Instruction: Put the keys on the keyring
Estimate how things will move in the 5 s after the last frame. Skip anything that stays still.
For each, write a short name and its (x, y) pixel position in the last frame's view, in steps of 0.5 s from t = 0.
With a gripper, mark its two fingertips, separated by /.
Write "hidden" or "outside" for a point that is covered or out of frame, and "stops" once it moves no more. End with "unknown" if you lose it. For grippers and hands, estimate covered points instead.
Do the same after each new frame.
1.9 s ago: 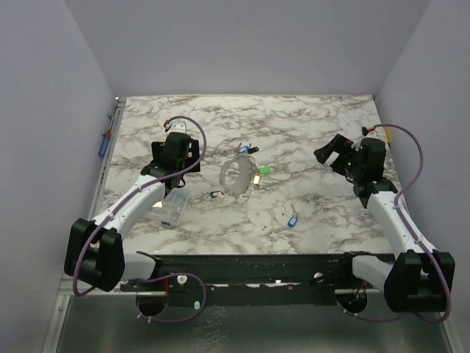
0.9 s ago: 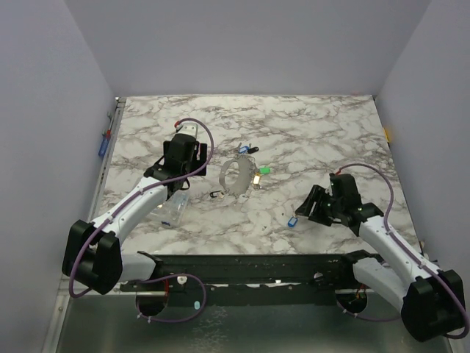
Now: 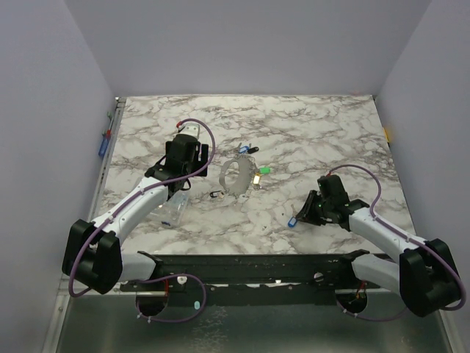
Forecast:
robot's left gripper: (181, 162)/(203, 164) (181, 162)/(203, 164) (182, 162)/(203, 164) (182, 162)/(203, 164) (183, 162)/(204, 165) (206, 167)/(225, 174) (230, 185)/(242, 202) (239, 189)/(246, 204) (249, 185)/(253, 193) (248, 185)/(250, 190) (249, 185)/(249, 185)
robot's right gripper: (297, 217)/(301, 219) (298, 218)/(299, 218) (298, 217)/(298, 217) (296, 212)/(296, 212) (289, 213)/(301, 216) (292, 206)/(307, 212) (295, 200)/(311, 205) (296, 198)/(312, 202) stops

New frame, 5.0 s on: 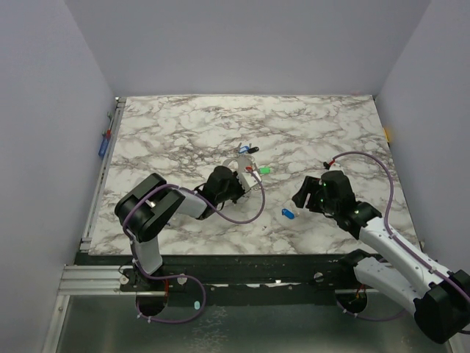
metal keyring plate with tagged keys: (239, 175) (239, 175) (247, 182) (250, 197) (252, 209) (250, 207) (242, 211) (243, 212) (238, 215) (251, 218) (248, 212)
robot's left gripper: (249, 185)/(249, 185) (247, 183)/(247, 183) (249, 178)/(249, 178) (251, 183)/(251, 183) (250, 189)/(250, 189) (247, 192)/(247, 192) (247, 193)/(247, 193) (245, 194)/(245, 194) (245, 197)/(245, 197) (246, 199)/(246, 199) (247, 189)/(247, 189)
robot's right gripper: (294, 197)/(310, 201) (293, 197)/(308, 200) (280, 193)/(293, 191) (278, 196)/(284, 184) (269, 203)/(271, 190) (255, 202)/(256, 191) (247, 201)/(247, 195) (247, 203)/(248, 190) (253, 204)/(254, 189) (260, 207)/(261, 189) (262, 209)/(265, 192)

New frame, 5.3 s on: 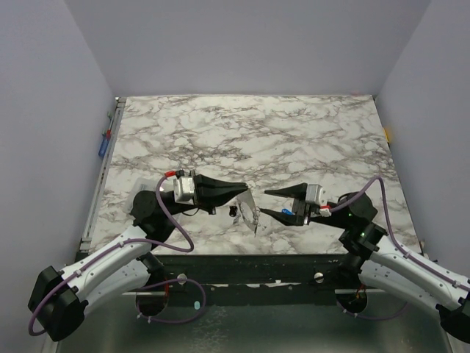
metal keyring plate with tagged keys: (246, 209) (244, 202) (246, 195) (240, 189) (241, 187) (243, 186) (244, 186) (247, 186) (247, 191) (247, 205) (248, 216)
robot's left gripper: (247, 186)/(247, 186) (245, 179)/(245, 179) (242, 172)/(242, 172) (238, 165)/(238, 165) (239, 163)/(239, 163) (239, 164)/(239, 164) (240, 165)/(240, 165) (240, 166)/(240, 166) (241, 169)/(241, 169) (246, 176)/(247, 178) (240, 177)/(246, 198)
robot's right gripper: (261, 209)/(265, 192) (264, 201)/(269, 184) (266, 206)/(270, 189) (255, 198)/(261, 182) (250, 197)/(257, 180) (248, 192)/(255, 178) (249, 191)/(255, 178) (249, 189)/(252, 182) (250, 196)/(252, 189) (249, 205)/(251, 197) (250, 214)/(251, 207)

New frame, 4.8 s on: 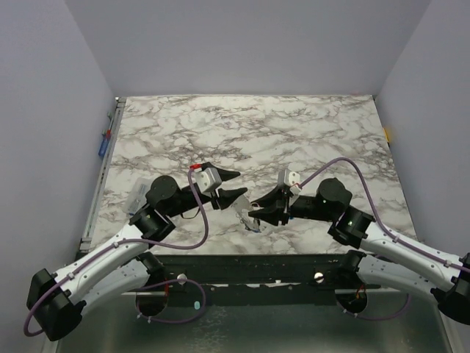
metal keyring plate with tagged keys: (248, 213) (249, 219) (256, 227) (257, 227) (259, 227) (268, 213) (273, 214) (279, 205) (272, 212) (267, 219) (267, 219)
robot's left gripper: (241, 174)/(248, 189) (241, 189)/(243, 211) (254, 204)/(251, 220) (263, 218)/(262, 223) (265, 220)/(265, 220) (268, 207)/(268, 207) (273, 202)/(273, 202) (275, 193)/(275, 193) (271, 201)/(271, 201) (269, 209)/(269, 209) (269, 209)/(269, 209)
robot's right gripper: (249, 212)/(250, 204) (253, 219)/(253, 212) (259, 223)/(258, 215) (262, 227)/(261, 219) (263, 225)/(263, 218) (265, 226)/(268, 202) (281, 196)/(294, 170) (277, 203)/(287, 178) (272, 207)/(278, 180) (269, 214)/(270, 193) (267, 212)/(267, 197)

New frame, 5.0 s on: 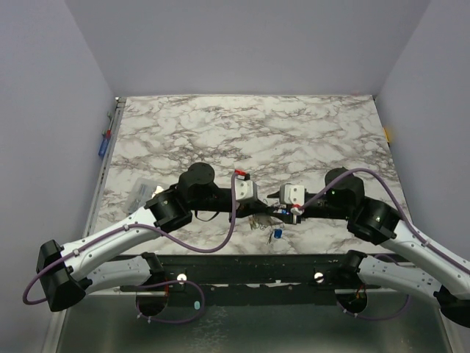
metal keyring plate with tagged keys: (267, 219) (265, 219) (263, 219) (261, 218) (262, 218) (265, 224) (269, 233) (269, 240) stops
robot's left gripper: (268, 209)/(268, 209) (268, 209)/(268, 209) (266, 211)/(266, 211) (265, 212)/(265, 212) (264, 208)/(263, 218) (254, 207)/(253, 220) (256, 208)/(254, 219) (266, 222)/(262, 233) (264, 213)/(262, 224) stops
robot's right gripper: (266, 212)/(267, 197) (265, 210)/(265, 204) (266, 214)/(266, 201) (263, 212)/(263, 205) (263, 209)/(263, 209) (267, 214)/(267, 213) (271, 225)/(271, 224) (268, 230)/(268, 229) (266, 229)/(266, 229) stops

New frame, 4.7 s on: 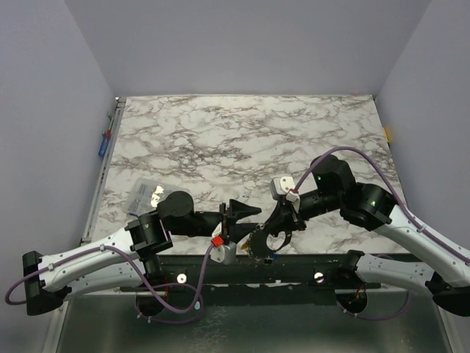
metal keyring plate with tagged keys: (267, 242) (266, 242) (266, 241) (265, 239) (264, 236) (264, 233) (264, 230) (264, 228) (264, 226) stops
robot's left gripper: (262, 213)/(260, 226) (260, 214)/(260, 225) (259, 209)/(259, 222) (254, 210)/(254, 222) (244, 199)/(244, 216) (247, 194)/(249, 218) (262, 200)/(263, 219) (262, 203)/(264, 218) (261, 202)/(263, 215) (262, 199)/(264, 216) (262, 203)/(264, 213)
robot's right gripper: (264, 228)/(264, 228) (262, 229)/(262, 228) (259, 227)/(259, 227) (258, 222)/(258, 221) (256, 217)/(256, 216) (259, 216)/(259, 215) (259, 215)/(258, 215) (258, 212)/(258, 212) stops

